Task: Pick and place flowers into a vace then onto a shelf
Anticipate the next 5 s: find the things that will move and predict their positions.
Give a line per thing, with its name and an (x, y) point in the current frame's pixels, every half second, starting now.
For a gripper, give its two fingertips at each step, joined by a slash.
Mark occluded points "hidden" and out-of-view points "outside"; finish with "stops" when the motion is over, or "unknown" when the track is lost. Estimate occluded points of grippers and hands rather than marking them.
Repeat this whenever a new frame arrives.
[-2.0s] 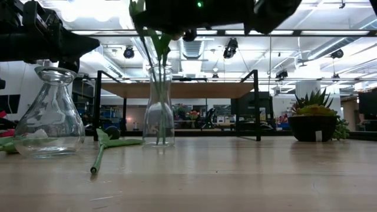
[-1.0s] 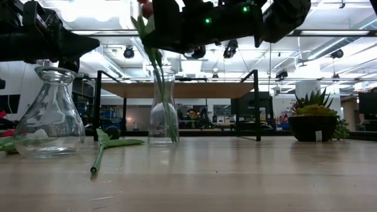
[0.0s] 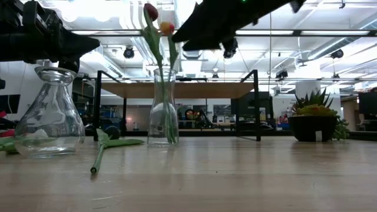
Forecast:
robot's left gripper: (97, 46)/(97, 46) (97, 46)/(97, 46) (97, 46)/(97, 46) (97, 46)/(97, 46) (97, 47)/(97, 47) (97, 51)/(97, 50) (98, 54)/(95, 46) (97, 34)/(95, 22) (84, 66)/(90, 58) (49, 92)/(61, 90) (21, 105)/(34, 106)
robot's right gripper: (172, 41)/(181, 49) (214, 37)/(215, 45) (247, 41)/(245, 46) (262, 43)/(262, 43) (280, 43)/(280, 43) (284, 24)/(284, 24) (286, 18)/(286, 18) (288, 16)/(288, 16) (284, 23)/(284, 23) (283, 24)/(283, 24) (285, 21)/(285, 21)

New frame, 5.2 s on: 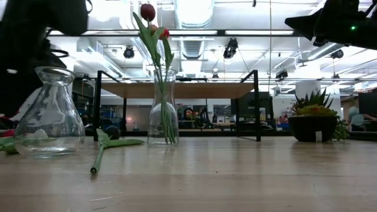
wide round glass vase: (51, 117) (51, 117) (51, 117) (51, 117) (51, 117) (51, 117) (51, 117) (51, 117) (51, 117) (21, 114) (14, 113)
pink tulip: (6, 137) (6, 137) (5, 138) (5, 138) (4, 138) (11, 122) (62, 55) (80, 21) (87, 18) (99, 5) (75, 14)
robot's left gripper: outside/(15, 111) outside outside outside outside (4, 120)/(4, 120) (62, 61)/(62, 61) (99, 8)/(99, 8) outside outside outside

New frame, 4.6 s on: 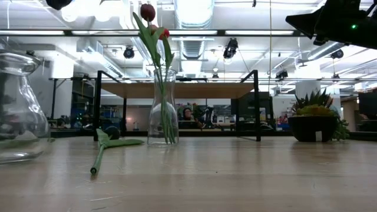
wide round glass vase: (14, 113) (14, 113) (7, 116) (5, 118) (5, 118) (5, 118) (6, 116) (19, 116) (29, 115) stops
pink tulip: (101, 2) (69, 18) (40, 16) (34, 15) (21, 12) (14, 12) (30, 18) (41, 48) (46, 61) (56, 58) (72, 51)

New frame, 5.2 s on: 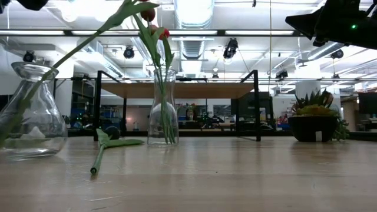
robot's left gripper: outside outside outside outside outside (87, 30)/(92, 18) (63, 65)/(73, 53) (29, 93)/(46, 84) (26, 109)/(44, 103) (14, 129)/(36, 124) (15, 136)/(36, 132)

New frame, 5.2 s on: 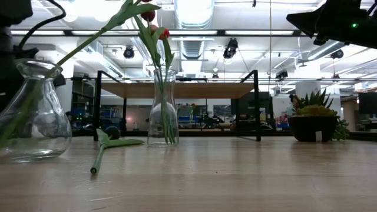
white tulip: (21, 142) (19, 142) (16, 120) (13, 98) (56, 32) (61, 15) (69, 17) (75, 18) (76, 19) (69, 25) (63, 31)
robot's left gripper: (5, 141)/(27, 137) (1, 146)/(17, 144) (2, 141)/(2, 141) (28, 105)/(28, 105) (84, 30)/(84, 30) outside outside outside outside outside outside

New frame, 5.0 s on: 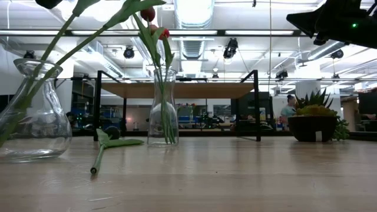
wide round glass vase: (34, 116) (31, 116) (17, 114) stops
pink tulip: (80, 46) (78, 47) (69, 40) stops
white tulip: (63, 31) (55, 44) (57, 41) (57, 37) (57, 36) (57, 37) stops
robot's left gripper: outside outside (99, 10)/(99, 6) outside outside (62, 2)/outside (78, 39)/(81, 29) (81, 78)/(89, 70) (92, 92)/(100, 85) (93, 102)/(102, 95) (99, 114)/(108, 108)

